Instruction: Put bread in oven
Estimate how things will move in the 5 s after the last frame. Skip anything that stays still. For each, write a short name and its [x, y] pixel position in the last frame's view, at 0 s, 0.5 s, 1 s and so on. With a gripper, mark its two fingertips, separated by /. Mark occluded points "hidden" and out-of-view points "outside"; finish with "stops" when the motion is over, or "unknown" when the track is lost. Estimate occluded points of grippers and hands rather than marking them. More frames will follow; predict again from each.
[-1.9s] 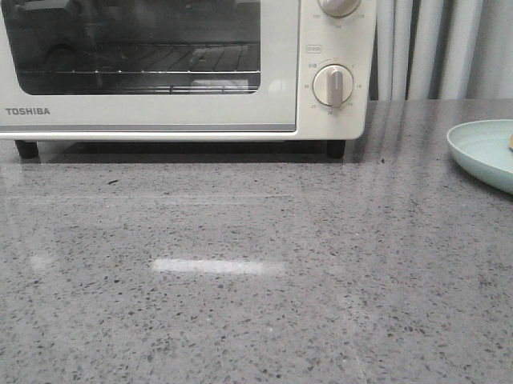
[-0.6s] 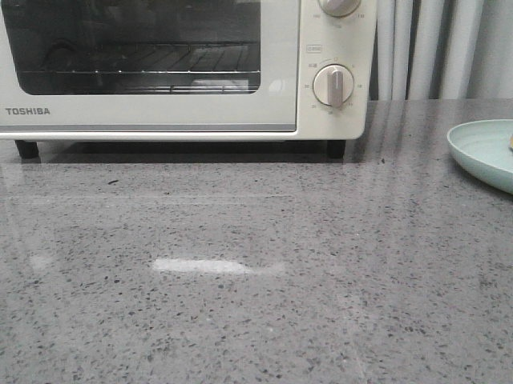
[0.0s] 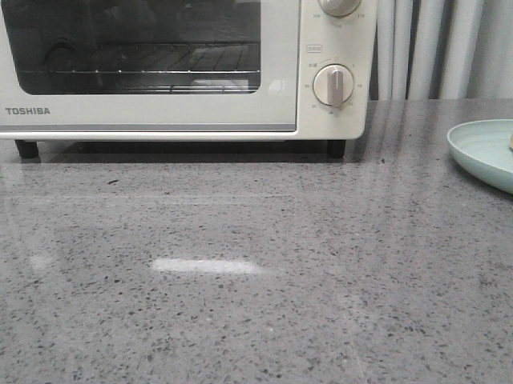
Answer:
toaster oven door: [147, 64] [147, 64] [147, 64] [147, 64] [147, 64] [147, 64] [147, 64] [146, 66] [143, 162] [143, 170] [144, 179]

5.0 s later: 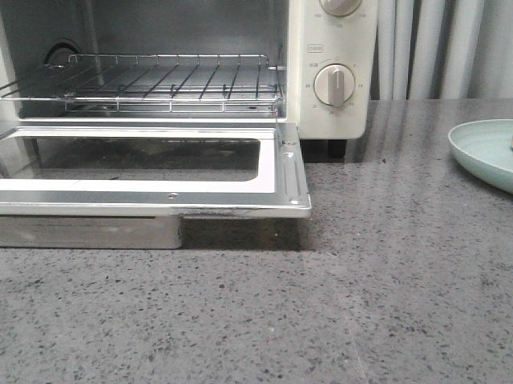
golden croissant: [511, 142] [511, 142] [511, 142] [511, 142] [511, 142] [511, 142] [511, 134] [511, 112] [511, 90] [498, 60] [464, 17]

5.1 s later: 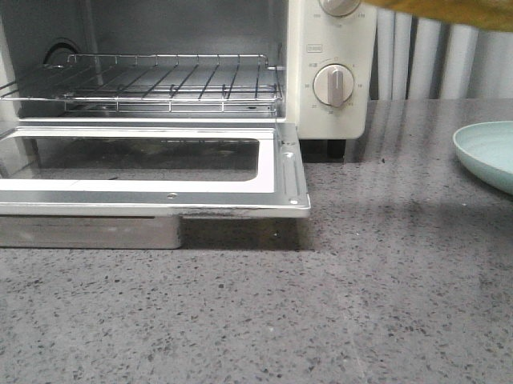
golden croissant: [457, 8] [359, 12] [262, 16] [164, 20] [170, 34] [176, 48] [182, 62] stops
black robot gripper: outside outside outside [157, 10]/[176, 18] [139, 14]/[162, 30] [121, 18]/[149, 42] [103, 22]/[135, 54] [4, 24]/[24, 61] outside outside outside

